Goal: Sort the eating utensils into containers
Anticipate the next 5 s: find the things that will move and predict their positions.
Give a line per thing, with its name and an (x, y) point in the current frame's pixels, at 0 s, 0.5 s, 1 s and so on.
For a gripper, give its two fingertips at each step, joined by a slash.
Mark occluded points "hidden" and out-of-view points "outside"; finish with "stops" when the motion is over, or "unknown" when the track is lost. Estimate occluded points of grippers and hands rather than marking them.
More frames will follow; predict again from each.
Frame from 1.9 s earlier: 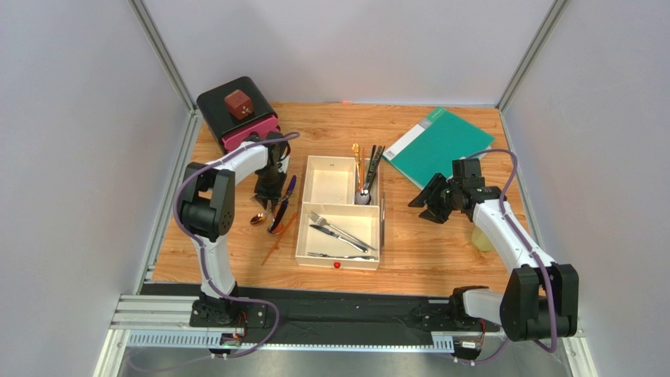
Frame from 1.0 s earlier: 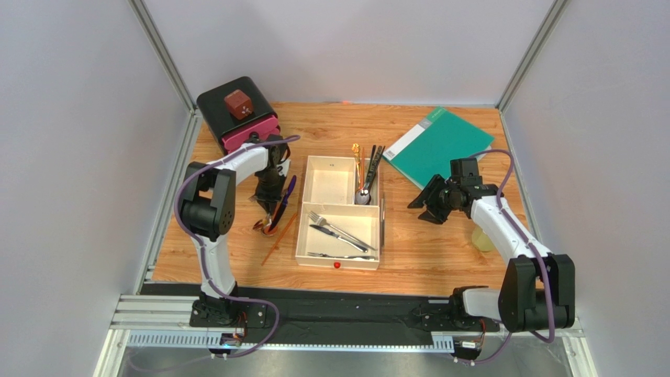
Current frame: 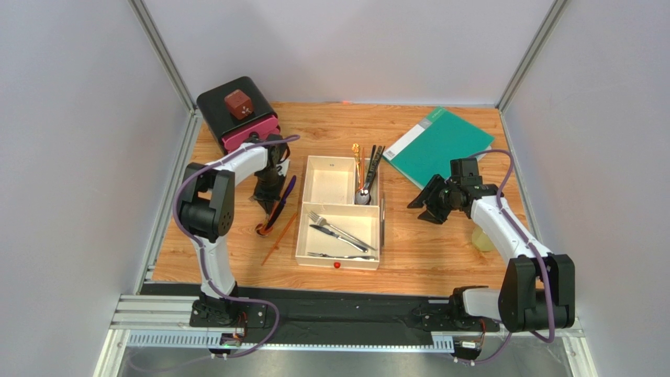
copper spoon: (269, 213) (264, 207) (269, 204) (268, 202) (276, 205) (283, 204) (280, 197) (296, 175) (334, 169) (359, 171) (365, 173)
robot's left gripper: (269, 212)/(269, 212) (264, 205)/(264, 205) (268, 202)/(268, 202) (263, 199)/(263, 199) (271, 203)/(271, 203) (282, 204)/(282, 204) (277, 199)/(277, 199) (294, 175)/(294, 175) (351, 161)/(351, 161) (365, 169)/(365, 169) (370, 173)/(370, 173)

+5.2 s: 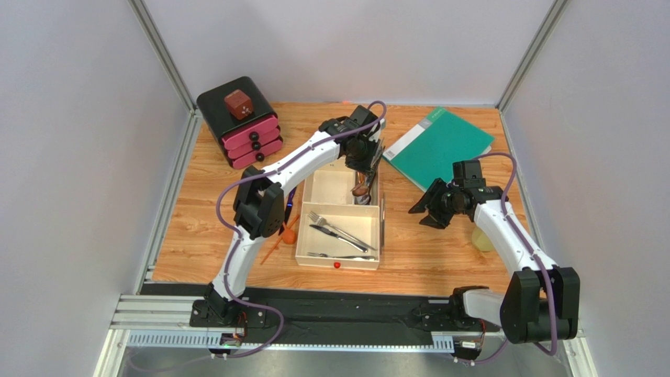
robot's left gripper: (370, 174)/(370, 174) (370, 177)/(370, 177) (367, 179)/(370, 180) (366, 179)/(370, 180) (332, 158)/(337, 159) (281, 204)/(285, 203) (276, 213)/(281, 211) (273, 215)/(277, 214) (275, 213)/(279, 212) (280, 213)/(283, 212) (278, 216)/(278, 216)

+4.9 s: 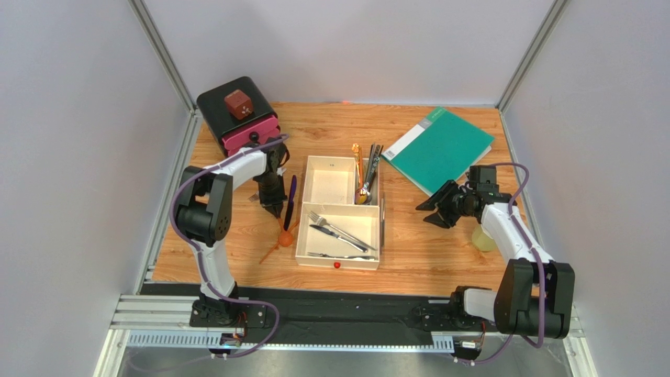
orange spoon: (281, 223) (281, 223) (281, 223) (281, 223) (280, 223) (280, 223) (283, 209) (325, 167) (364, 173) (371, 178) (371, 179)
robot's left gripper: (279, 216)/(279, 216) (278, 215)/(278, 215) (276, 223)/(279, 222) (279, 221)/(282, 221) (279, 226)/(282, 226) (281, 228)/(281, 228) (280, 215)/(280, 215) (343, 160)/(343, 160) (362, 176)/(362, 176) (374, 183)/(374, 183) (368, 184)/(370, 184)

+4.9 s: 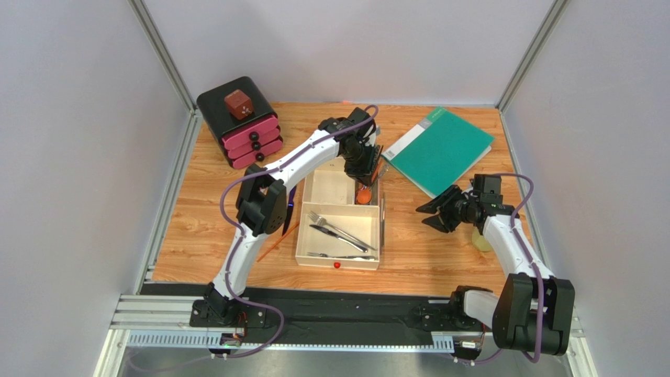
silver chopstick: (383, 220) (383, 220) (383, 220) (384, 220) (386, 220) (389, 223) (420, 233) (451, 245) (463, 253) stops
silver chopstick: (382, 224) (382, 224) (382, 224) (382, 224) (384, 226) (386, 230) (392, 232) (399, 233) stops
robot's left gripper: (369, 184)/(371, 184) (362, 177)/(365, 177) (345, 162)/(347, 162) (308, 180)/(310, 180) (293, 176)/(295, 176) (285, 175)/(287, 175) (283, 179)/(285, 179) (283, 180)/(285, 180) (282, 185)/(284, 185) stops
robot's right gripper: (417, 210)/(423, 219) (414, 212)/(421, 222) (386, 215)/(395, 222) (380, 217)/(390, 220) (385, 221)/(387, 222) (386, 222)/(386, 222) (398, 227)/(398, 227) (398, 227)/(401, 228) (413, 230)/(423, 233) (419, 232)/(437, 238) (424, 224)/(446, 233)

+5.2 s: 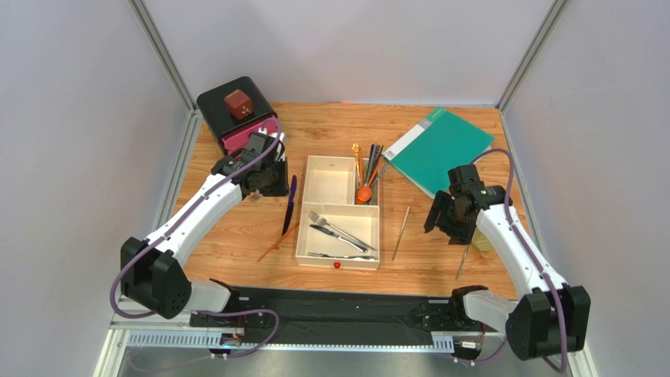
silver chopstick: (465, 254) (465, 254) (465, 254) (465, 254) (465, 254) (465, 254) (465, 252) (466, 250) (461, 251) (455, 252) (447, 248)
pale yellow-green mug: (488, 236) (491, 236) (492, 236) (492, 236) (493, 236) (496, 237) (498, 238) (500, 238) (506, 240) (513, 241) hidden
robot's right gripper: (427, 232)/(449, 241) (437, 248)/(457, 258) (447, 247)/(469, 253) (440, 251)/(463, 254) (443, 249)/(465, 255) (448, 241)/(470, 245) (452, 244)/(473, 249) (446, 246)/(464, 251) (455, 247)/(473, 259) (450, 250)/(457, 254) (447, 252)/(447, 252)

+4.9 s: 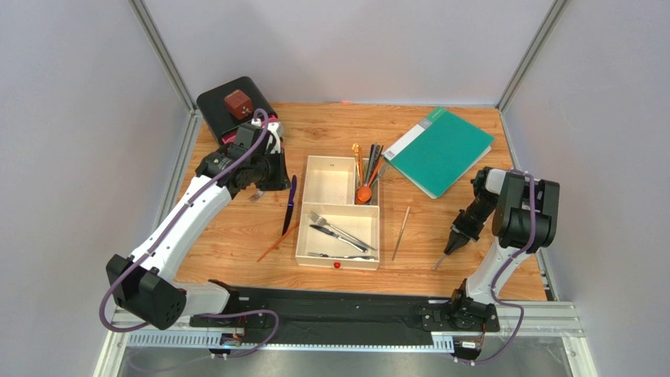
silver chopstick: (449, 250) (426, 228) (407, 214) (381, 192) (346, 181) (330, 179) (326, 182) (330, 186) stops
robot's left gripper: (288, 185)/(290, 185) (285, 184)/(287, 184) (284, 184)/(286, 184) (281, 185)/(283, 185) (275, 186)/(277, 186) (270, 193)/(272, 193) (266, 193)/(269, 193) (266, 193)/(268, 193) (273, 185)/(275, 185) stops
robot's right gripper: (447, 252)/(447, 252) (424, 230)/(424, 230) (409, 230)/(409, 230) (377, 183)/(377, 183) (347, 183)/(347, 183) (330, 184)/(330, 184) (318, 179)/(323, 183) (339, 179)/(344, 183) (388, 193)/(394, 197) (399, 215)/(410, 219) (403, 225)/(409, 227)

